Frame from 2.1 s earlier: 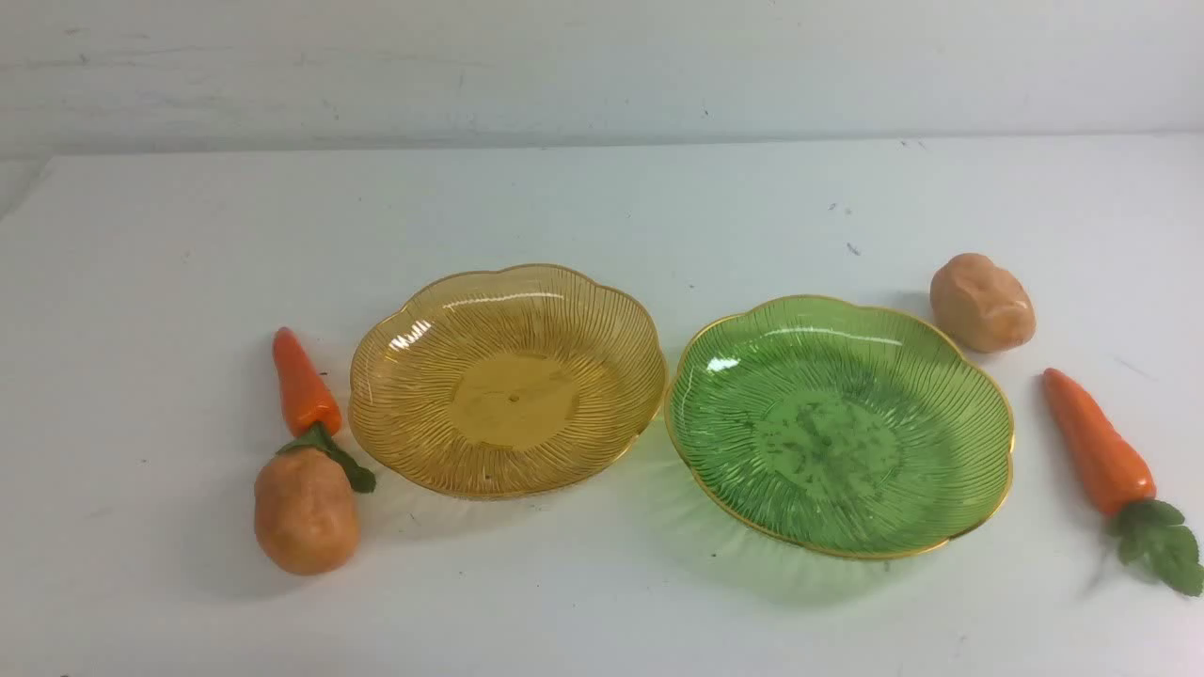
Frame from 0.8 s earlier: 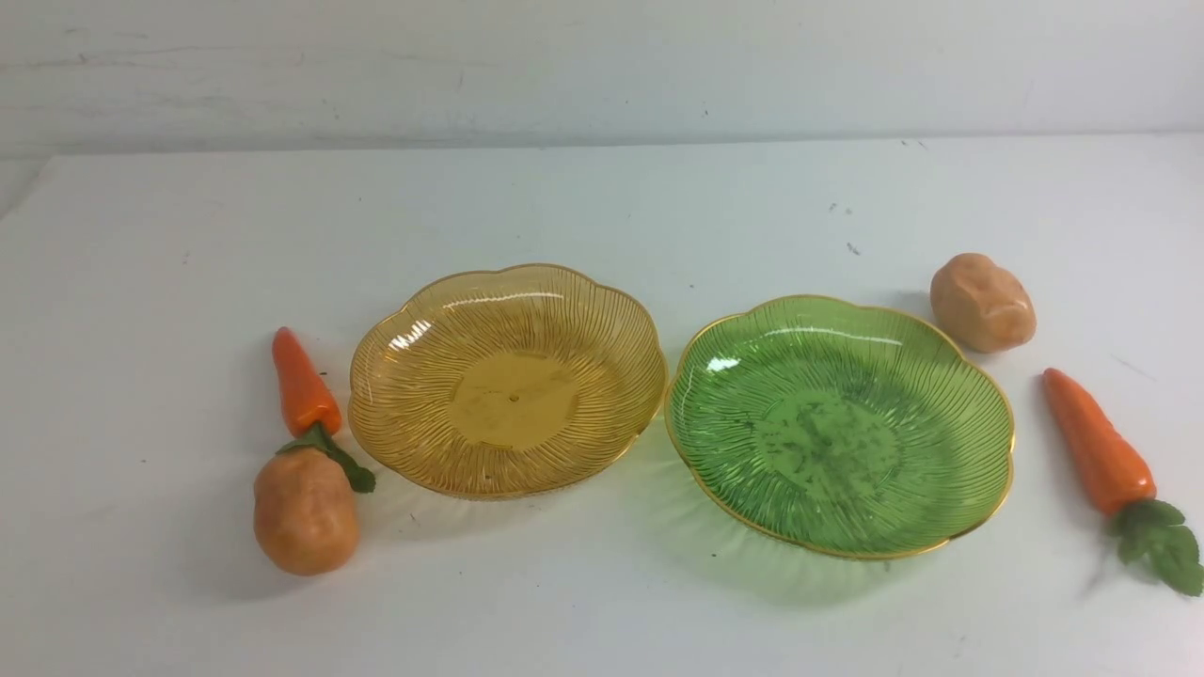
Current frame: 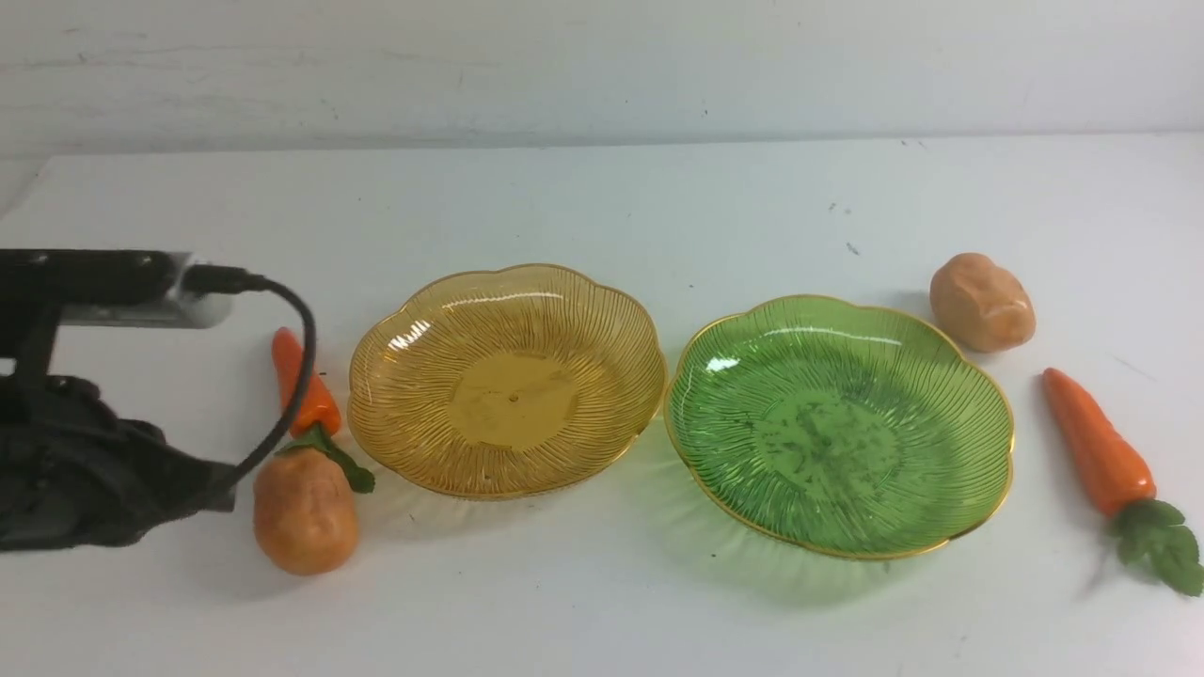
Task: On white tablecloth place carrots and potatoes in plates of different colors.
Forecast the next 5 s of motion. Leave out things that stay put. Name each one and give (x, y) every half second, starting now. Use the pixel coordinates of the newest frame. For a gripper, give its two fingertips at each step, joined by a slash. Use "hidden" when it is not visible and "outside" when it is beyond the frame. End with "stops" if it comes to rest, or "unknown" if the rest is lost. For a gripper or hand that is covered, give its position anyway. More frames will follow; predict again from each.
smooth brown potato: (307, 512) (307, 512) (302, 514) (326, 434) (379, 328) (468, 340) (474, 382) stops
lumpy tan potato: (982, 303) (982, 303) (982, 303) (982, 303) (982, 303) (982, 303) (982, 303) (997, 265) (675, 182) (627, 294) (597, 362)
robot's left gripper: (204, 466)/(204, 466) (240, 449)/(283, 445) (254, 499)/(344, 486) (245, 449)/(311, 438) (381, 286)/(438, 285) (436, 306)/(504, 305) (417, 292)/(497, 292) (258, 273)/(259, 273) (227, 334)/(231, 333) (219, 359)/(302, 339) (262, 393)/(317, 375)
robot's right gripper: outside outside outside outside outside (1118, 220)/(1169, 224) (955, 249)/(1040, 250) (959, 232)/(1025, 233) (576, 252)/(634, 250) (553, 294)/(629, 287) outside

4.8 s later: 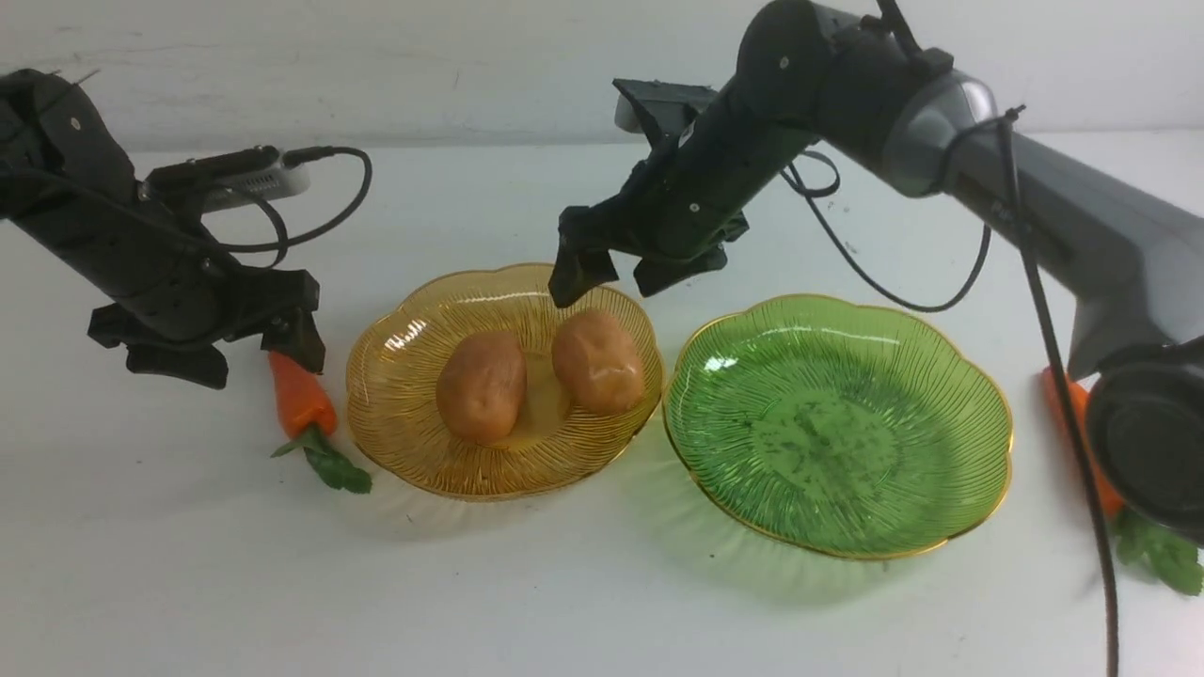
orange carrot with leaves: (310, 406) (275, 388) (300, 310) (719, 344) (821, 423) (824, 440) (823, 440) stops
orange carrot with leaves: (1119, 476) (1119, 476) (1119, 476) (1119, 476) (1119, 476) (1105, 387) (919, 427) (888, 435) (875, 438) stops
robot's left gripper: (242, 373)/(316, 350) (242, 324)/(274, 318) (800, 291)/(834, 298) (794, 322)/(869, 330) (481, 134)/(481, 134) (248, 258)/(248, 258) (127, 437)/(127, 437) (91, 454)/(91, 454) outside outside outside
robot's right gripper: (648, 105)/(725, 84) outside (1181, 395)/outside (1084, 483)/(1146, 490) (926, 343)/(975, 352) (957, 283)/(1017, 286) outside outside stops

